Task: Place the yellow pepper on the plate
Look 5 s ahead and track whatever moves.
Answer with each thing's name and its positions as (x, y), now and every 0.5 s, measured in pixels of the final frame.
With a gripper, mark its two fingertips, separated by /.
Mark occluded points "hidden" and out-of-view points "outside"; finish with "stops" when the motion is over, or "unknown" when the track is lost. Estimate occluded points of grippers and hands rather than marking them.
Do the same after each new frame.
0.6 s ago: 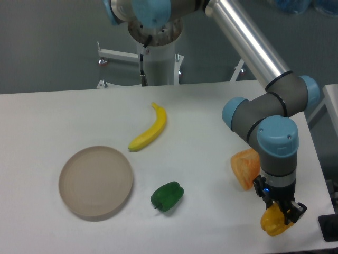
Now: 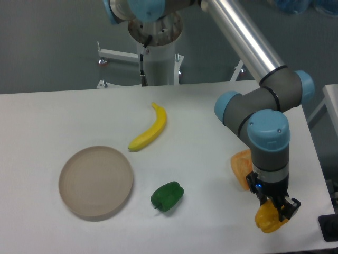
yellow pepper: (270, 216) (232, 185) (193, 154) (127, 148) (100, 158) (90, 168) (90, 171) (92, 171) (93, 169) stops
gripper: (284, 222)/(268, 209) (266, 184)/(250, 172) (212, 147)/(196, 138) (136, 144)/(120, 138) (104, 157)/(88, 151) (99, 168)/(83, 163) (99, 169)/(84, 164) (102, 170)/(86, 165) (173, 156)/(144, 148) (179, 154)/(150, 147) (180, 155)/(151, 148)

